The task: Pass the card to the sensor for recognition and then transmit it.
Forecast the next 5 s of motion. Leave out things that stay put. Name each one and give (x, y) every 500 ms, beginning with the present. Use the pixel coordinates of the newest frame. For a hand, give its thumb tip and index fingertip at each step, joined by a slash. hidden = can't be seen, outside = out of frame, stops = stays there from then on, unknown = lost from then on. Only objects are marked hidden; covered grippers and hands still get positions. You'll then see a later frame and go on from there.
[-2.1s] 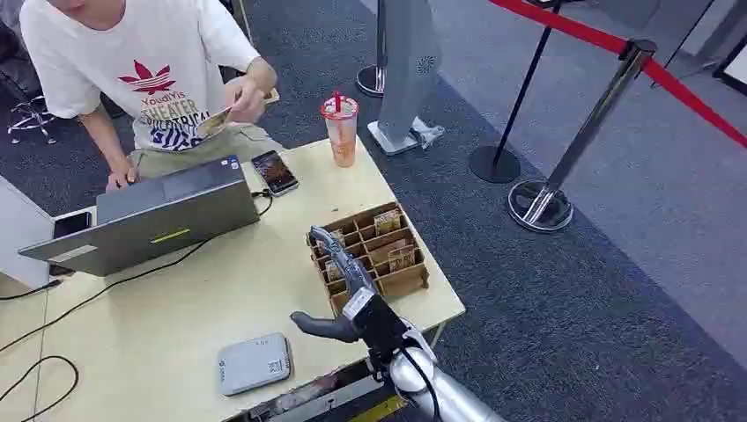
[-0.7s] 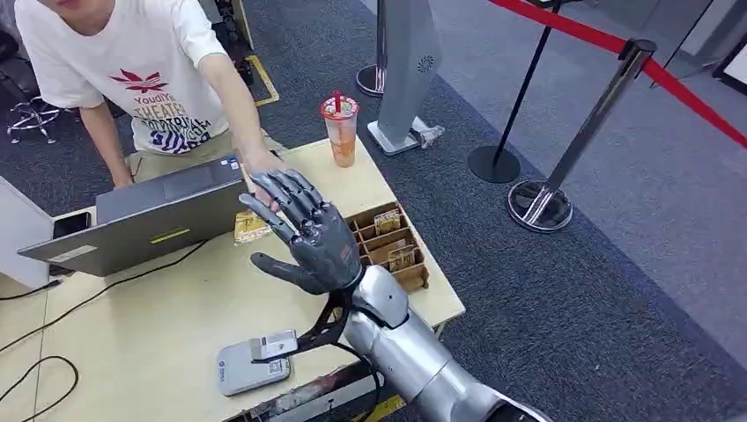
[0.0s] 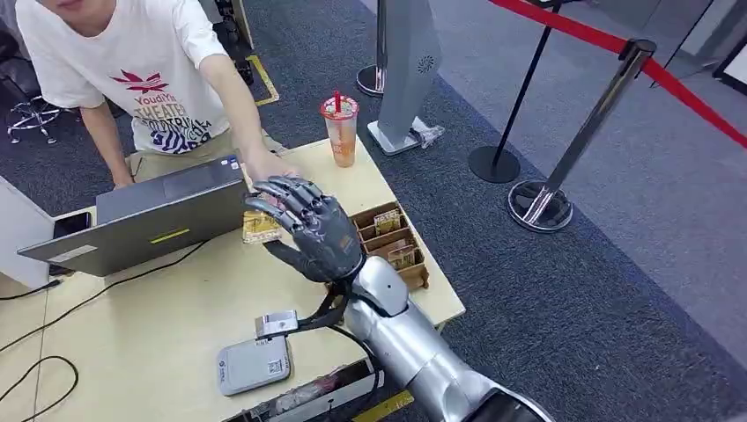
yellow printed card: (266, 225) (271, 222) hidden (267, 249) (232, 323) (226, 371) (236, 374) (247, 369) (251, 364) (254, 353) (260, 347)
grey robot hand: (266, 242)/(246, 200) (268, 231)/(260, 221) (276, 222)/(270, 210) (272, 235)/(264, 222) (231, 299)/(222, 288) (220, 348)/(212, 338) (231, 353)/(223, 344) (244, 349)/(236, 340) (248, 344)/(242, 336) (251, 334)/(245, 326) (257, 329)/(251, 321)
human hand on the right: (264, 204)/(280, 210) (273, 202)/(290, 204) (280, 182)/(296, 182) (286, 156)/(298, 159) (292, 160)/(306, 168) (289, 161)/(305, 172) (285, 161)/(303, 173) stops

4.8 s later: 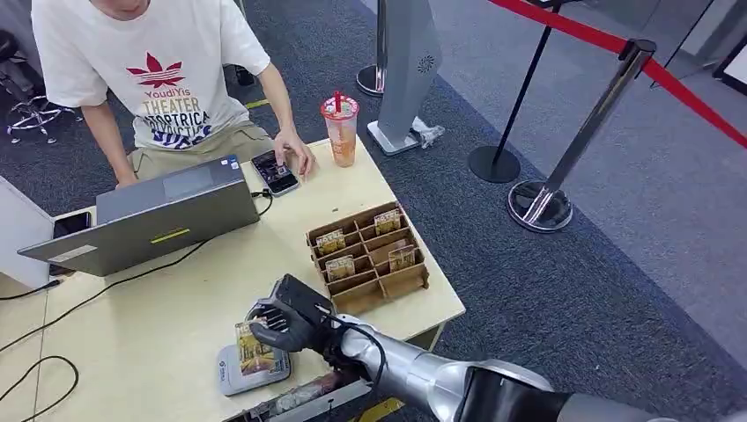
yellow printed card: (257, 346) (265, 348) (270, 351) (272, 351) (273, 348) (263, 318) (251, 266) (239, 198) (228, 167) (240, 178) (232, 177)
grey robot hand: (253, 328)/(247, 319) (263, 330)/(258, 322) (269, 334)/(265, 326) (272, 334)/(268, 325) (275, 330)/(270, 321) (268, 299)/(263, 289) (259, 246)/(253, 235) (247, 179)/(242, 167) (231, 152)/(227, 139) (242, 169)/(242, 154) (243, 181)/(237, 136)
human hand on the right: (280, 163)/(301, 175) (279, 162)/(301, 175) (279, 162)/(301, 175) (280, 164)/(301, 174) (287, 163)/(300, 176) (288, 159)/(301, 175) (275, 149)/(291, 166) (240, 137)/(258, 157) (213, 161)/(219, 192) (223, 178)/(231, 210) (219, 177)/(223, 206)

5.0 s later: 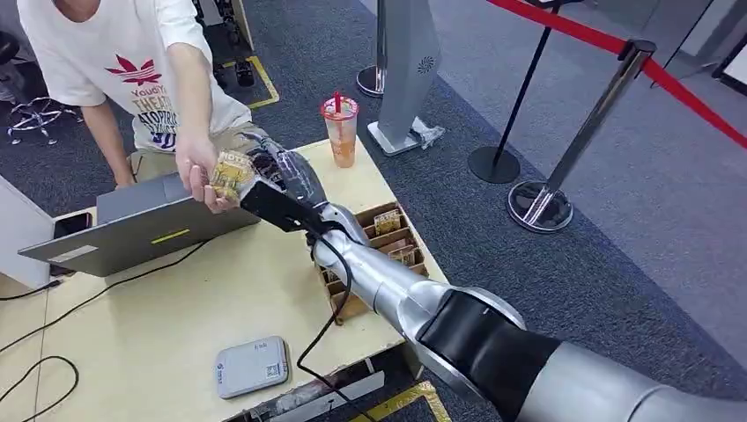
yellow printed card: (232, 177) (152, 99) (241, 117) (274, 139) (285, 146) (296, 151) (306, 155) stops
grey robot hand: (243, 181)/(237, 136) (240, 200)/(250, 119) (275, 222)/(277, 140) (329, 232)/(326, 195) (350, 240)/(345, 212) (362, 248)/(356, 218) (372, 255)/(367, 223) (379, 255)/(374, 224) (387, 256)/(383, 227) (396, 258)/(390, 230) (399, 258)/(392, 233)
human hand on the left: (137, 184)/(130, 195) (149, 153)/(145, 162) (167, 158)/(170, 178) (169, 160)/(172, 185) (160, 165)/(159, 186) (150, 173)/(143, 187) (142, 178)/(131, 187) (145, 177)/(135, 186) (153, 121)/(148, 124) (168, 40)/(171, 32) (176, 44)/(180, 37)
human hand on the right: (219, 177)/(223, 206) (161, 91)/(157, 105) (243, 112)/(249, 113) (271, 139)/(279, 140) (279, 144)/(288, 146) (287, 145)/(297, 148) (291, 146)/(302, 150) (275, 150)/(287, 152) (267, 152)/(279, 154) stops

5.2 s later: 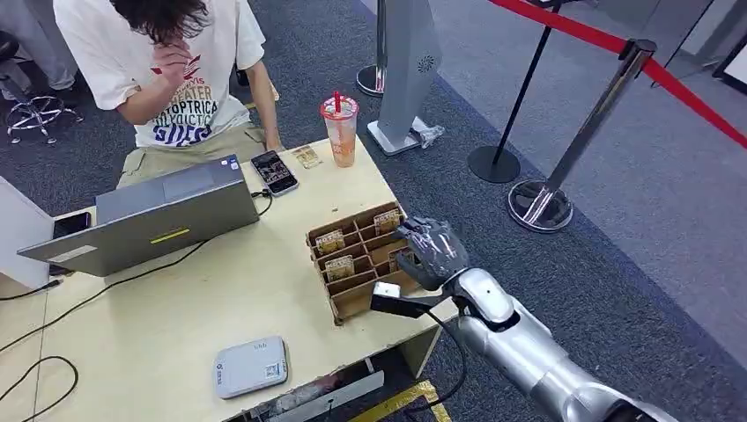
grey robot hand: (399, 258)/(393, 234) (396, 265)/(390, 238) (394, 272)/(386, 248) (394, 274)/(387, 252) (395, 273)/(389, 255) (396, 273)/(391, 258) (396, 269)/(392, 256) (399, 263)/(391, 244) (402, 257)/(390, 227) (405, 251)/(389, 210) (408, 255)/(390, 212)
human hand on the left: (179, 45)/(182, 40) (177, 92)/(182, 104) (145, 167)/(140, 178) (139, 182)/(132, 192) stops

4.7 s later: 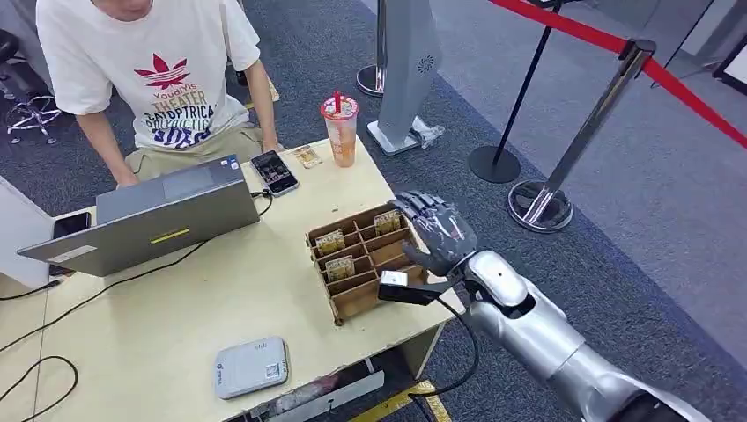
grey robot hand: (406, 248)/(389, 203) (408, 259)/(391, 218) (411, 269)/(394, 233) (413, 280)/(397, 248) (404, 289)/(390, 258) (396, 298)/(384, 267) (398, 298)/(387, 266) (400, 297)/(390, 265) (400, 296)/(390, 263) (411, 293)/(400, 262) (413, 283)/(407, 268)

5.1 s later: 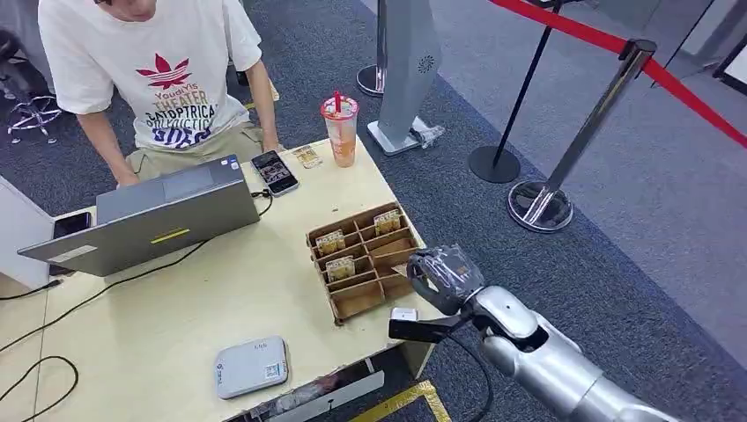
grey robot hand: (413, 281)/(409, 269) (414, 281)/(408, 266) (415, 282)/(407, 263) (420, 282)/(403, 232) (419, 277)/(402, 232) (409, 271)/(392, 229) (401, 271)/(389, 243) (404, 269)/(392, 242) (410, 265)/(397, 237) (416, 262)/(402, 231) (424, 267)/(410, 235)

